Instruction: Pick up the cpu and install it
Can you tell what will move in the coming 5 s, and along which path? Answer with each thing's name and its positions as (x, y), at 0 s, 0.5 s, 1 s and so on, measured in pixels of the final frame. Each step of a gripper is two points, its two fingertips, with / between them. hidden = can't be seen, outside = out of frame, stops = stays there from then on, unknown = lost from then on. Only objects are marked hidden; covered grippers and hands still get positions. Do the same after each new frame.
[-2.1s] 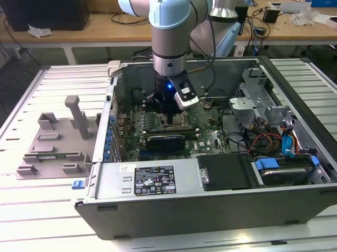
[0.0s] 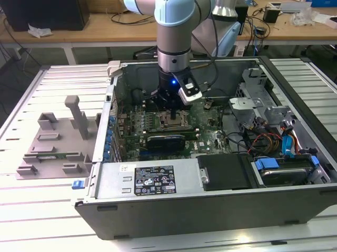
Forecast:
gripper: (174, 118)/(174, 118) (176, 118)/(176, 118) (176, 115)/(176, 115) (176, 114)/(176, 114) (174, 115)/(174, 115) (171, 116)/(171, 116) (166, 118)/(166, 118) (162, 120)/(162, 120) (161, 120)/(161, 120) (161, 118)/(161, 118) (161, 111)/(161, 111)

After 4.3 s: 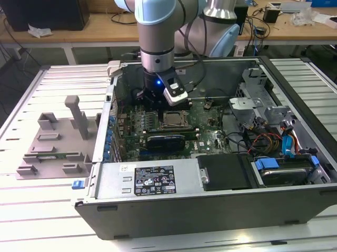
gripper: (161, 119)/(161, 119) (161, 114)/(161, 114) (162, 111)/(161, 111) (167, 111)/(167, 111) (177, 111)/(176, 111) (177, 108)/(177, 108) (177, 108)/(177, 108) (177, 108)/(177, 108) (177, 108)/(177, 108) (169, 108)/(169, 108) (159, 109)/(159, 109)

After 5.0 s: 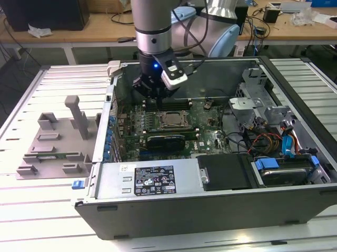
thin metal CPU socket locking lever: (157, 108) (157, 108) (157, 108) (157, 108) (157, 108) (157, 108) (158, 108) (160, 107) (161, 107) (163, 107) (164, 107)
gripper: (159, 109)/(159, 109) (154, 109)/(153, 109) (149, 109)/(149, 109) (147, 107)/(147, 107) (147, 102)/(147, 102) (147, 99)/(147, 99) (151, 99)/(151, 99) (158, 99)/(158, 99) (165, 99)/(165, 99) stops

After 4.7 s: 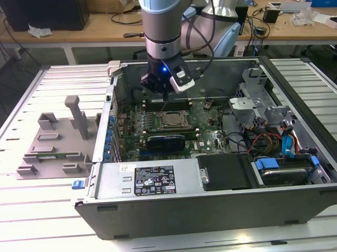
gripper: (166, 100)/(166, 100) (166, 102)/(166, 102) (167, 103)/(167, 103) (170, 105)/(170, 105) (171, 106)/(171, 106) (172, 107)/(172, 107) (174, 108)/(173, 108) stops

